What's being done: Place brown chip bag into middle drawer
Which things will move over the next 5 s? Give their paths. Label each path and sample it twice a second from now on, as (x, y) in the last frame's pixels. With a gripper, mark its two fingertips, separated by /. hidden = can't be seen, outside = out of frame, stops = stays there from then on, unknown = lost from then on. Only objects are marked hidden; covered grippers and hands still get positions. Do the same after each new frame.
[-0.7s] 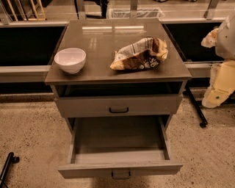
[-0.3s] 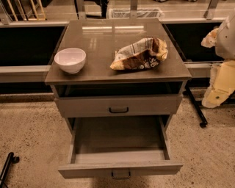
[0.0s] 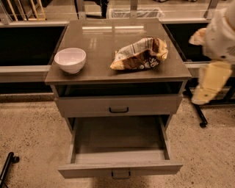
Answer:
brown chip bag: (140, 55) (140, 55) (140, 55) (140, 55) (140, 55) (140, 55) (141, 55) (141, 57) (143, 57) (148, 59) (155, 63)
robot gripper with yellow fingers: (198, 102)/(191, 42) (164, 89)/(155, 36) (149, 81)/(139, 33) (142, 75)/(132, 31) (141, 72)/(132, 33) (141, 70)/(134, 38) (142, 69)/(136, 41) (141, 65)/(137, 46) (142, 62)/(139, 49) (146, 60)/(143, 50) (153, 62)/(151, 51)

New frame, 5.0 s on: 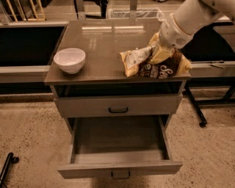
brown chip bag: (155, 63) (152, 78) (151, 83) (144, 97) (139, 111) (139, 116) (142, 125) (143, 134) (136, 135) (129, 140) (127, 143)
robot gripper with yellow fingers: (153, 62)/(151, 51) (149, 76)/(147, 64) (148, 81)/(145, 69) (142, 97)/(139, 85) (136, 111)/(134, 100) (137, 115)/(135, 105) (140, 125)/(138, 116) (140, 134)/(139, 125) (134, 137)/(132, 128) (128, 141)/(126, 133) (125, 142)/(125, 134)

